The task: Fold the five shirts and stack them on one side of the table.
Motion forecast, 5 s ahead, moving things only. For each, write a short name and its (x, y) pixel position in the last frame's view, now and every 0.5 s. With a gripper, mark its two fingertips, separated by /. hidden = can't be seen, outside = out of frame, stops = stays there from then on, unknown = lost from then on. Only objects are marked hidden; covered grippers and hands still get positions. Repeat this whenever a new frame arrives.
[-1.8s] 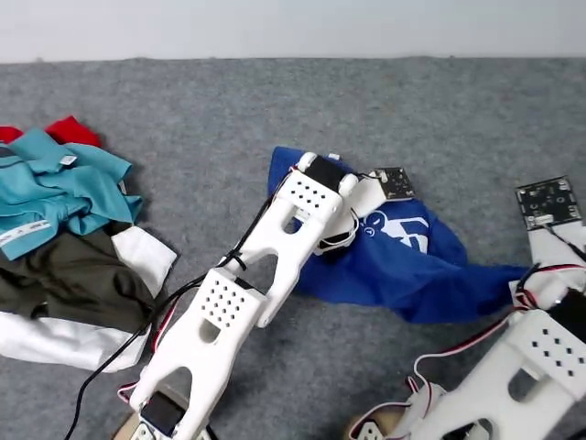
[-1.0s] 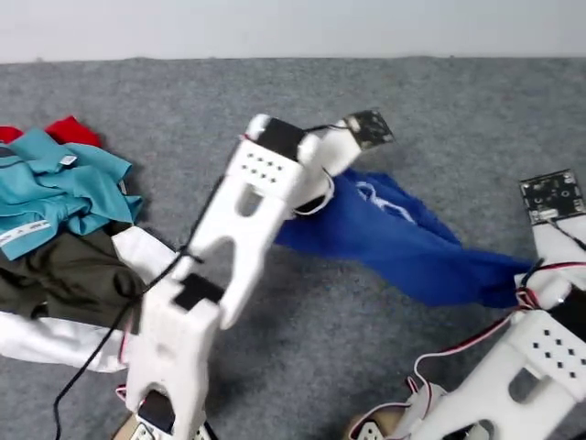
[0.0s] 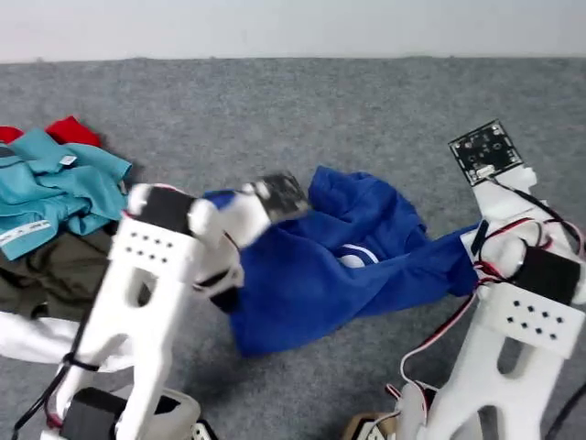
blue T-shirt with white print: (331, 258) (331, 258) (331, 258) (331, 255) (331, 253) (331, 255) (335, 251) (338, 250) (340, 250) (340, 225) (337, 172)
left gripper: (230, 312)/(204, 284) (261, 317)/(244, 280) (262, 322)/(251, 283) (262, 312)/(254, 290) (266, 300)/(259, 294) (278, 306)/(269, 294) (285, 281)/(277, 277) (282, 265)/(274, 261) (279, 249)/(271, 245) (234, 194)/(227, 193) (151, 100)/(147, 107)
right gripper: (482, 238)/(489, 241) (482, 238)/(489, 241) (482, 238)/(489, 241) (482, 238)/(489, 241) (482, 238)/(489, 241) (482, 238)/(489, 241) (482, 238)/(489, 241) (480, 240)/(488, 243) (479, 242)/(487, 245) (498, 216)/(505, 219) (526, 178)/(534, 180)

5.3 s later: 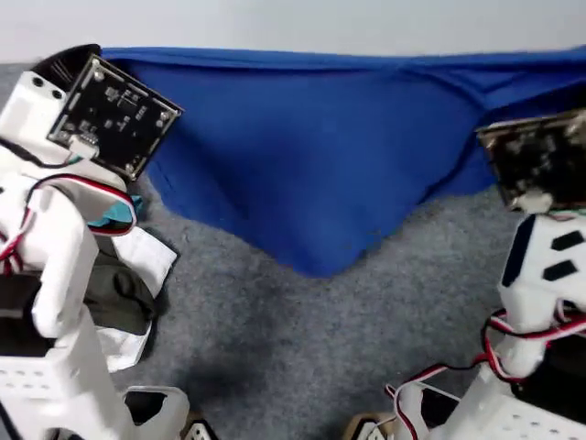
blue T-shirt with white print: (333, 137) (334, 173) (334, 208) (329, 224) (322, 202) (316, 179) (315, 198) (316, 229) (316, 242) (317, 246) (317, 247)
left gripper: (99, 49)/(99, 60) (91, 77)/(94, 90) (83, 105)/(88, 120) (114, 115)/(116, 127) (164, 85)/(158, 89) (174, 57)/(167, 59) (177, 107)/(170, 109) (177, 184)/(170, 183) (175, 222)/(167, 220) (176, 241)/(162, 237) (179, 227)/(155, 225)
right gripper: outside outside outside outside (509, 63)/(518, 58) (484, 27)/(493, 22) (454, 73)/(462, 72) (435, 166)/(442, 167) (427, 231)/(434, 233) (424, 265)/(437, 268) (428, 251)/(448, 253)

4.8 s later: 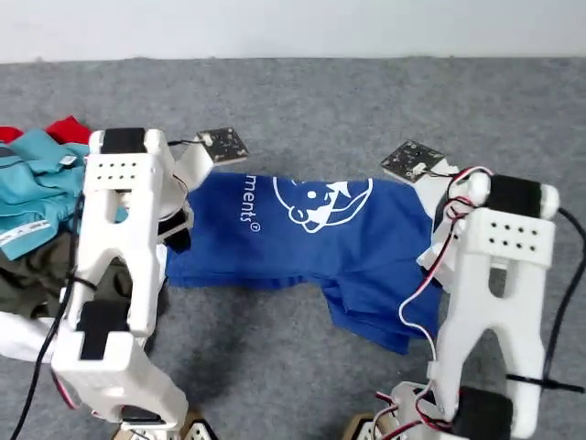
left gripper: (179, 251)/(157, 244) (187, 203)/(166, 205) (220, 205)/(210, 206) (201, 211)/(193, 213) (198, 189)/(190, 191) (274, 233)/(266, 232) (349, 276)/(342, 273) (354, 310)/(347, 303) (360, 315)/(352, 301) (372, 348)/(365, 321) (381, 318)/(374, 304)
right gripper: (427, 273)/(448, 277) (424, 227)/(443, 228) (411, 223)/(421, 223) (425, 228)/(434, 228) (432, 214)/(441, 214) (481, 258)/(490, 260) (530, 302)/(538, 305) (526, 327)/(535, 331) stops

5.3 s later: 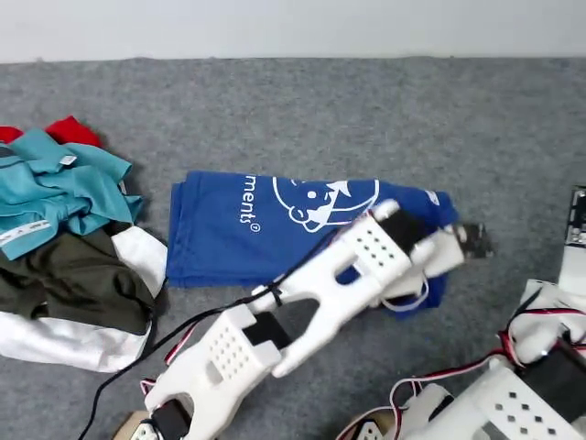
blue T-shirt with white print: (316, 239) (310, 231) (310, 230) (309, 230) (309, 229) (309, 229) (309, 231) stops
left gripper: (386, 301)/(380, 294) (363, 264)/(354, 256) (341, 238)/(329, 230) (358, 230)/(344, 219) (345, 236)/(334, 228) (333, 241)/(323, 236) (332, 233)/(321, 229) (273, 225)/(263, 222) (258, 261)/(250, 257) (240, 269)/(232, 266) (221, 253)/(213, 252)
right gripper: (526, 327)/(535, 331) (521, 328)/(529, 332) (521, 328)/(529, 332) (521, 328)/(529, 332) (521, 328)/(529, 332) (521, 328)/(529, 332) (521, 328)/(529, 332) (441, 305)/(451, 307) (411, 276)/(420, 277) (415, 278)/(424, 279) (423, 277)/(432, 278)

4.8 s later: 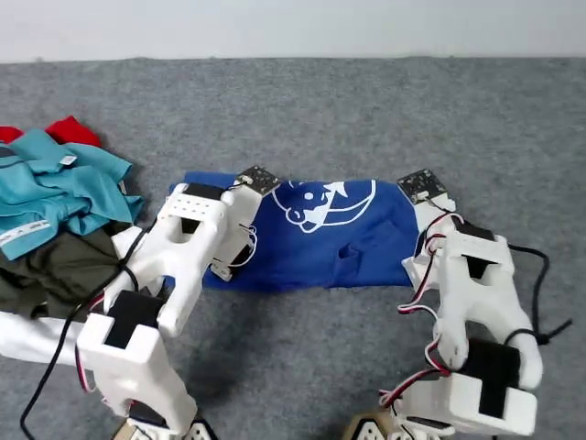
blue T-shirt with white print: (307, 234) (307, 234) (307, 234) (307, 234) (307, 234) (307, 234) (308, 234) (317, 233) (339, 232) (355, 232) (363, 233)
left gripper: (229, 273)/(221, 271) (210, 223)/(201, 223) (157, 187)/(141, 190) (175, 193)/(154, 194) (184, 209)/(160, 205) (190, 229)/(164, 220) (195, 225)/(181, 221) (231, 214)/(222, 213) (287, 206)/(278, 204) (322, 206)/(311, 201) (344, 206)/(330, 198)
right gripper: (418, 279)/(427, 280) (431, 274)/(440, 275) (451, 280)/(461, 281) (453, 289)/(462, 291) (451, 292)/(461, 294) (451, 292)/(461, 294) (456, 294)/(465, 295) (467, 298)/(476, 300) (472, 301)/(482, 302) (471, 302)/(480, 304) (469, 305)/(478, 306)

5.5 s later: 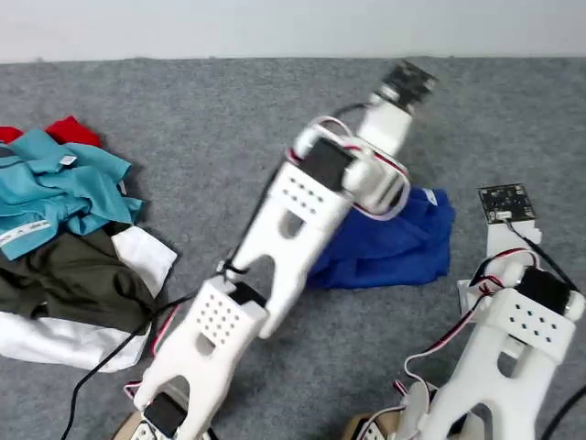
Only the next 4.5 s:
left gripper: (366, 206)/(348, 195) (349, 213)/(331, 211) (363, 258)/(353, 257) (382, 298)/(371, 292) (328, 217)/(308, 205) (250, 223)/(230, 216) (171, 229)/(153, 228) (109, 234)/(92, 236) stops
right gripper: (467, 307)/(476, 309) (471, 307)/(481, 309) (479, 308)/(488, 310) (486, 307)/(495, 309) (483, 304)/(492, 306) (459, 270)/(473, 271) (436, 236)/(454, 237) (416, 210)/(438, 211) (409, 218)/(432, 218) (407, 208)/(418, 210)

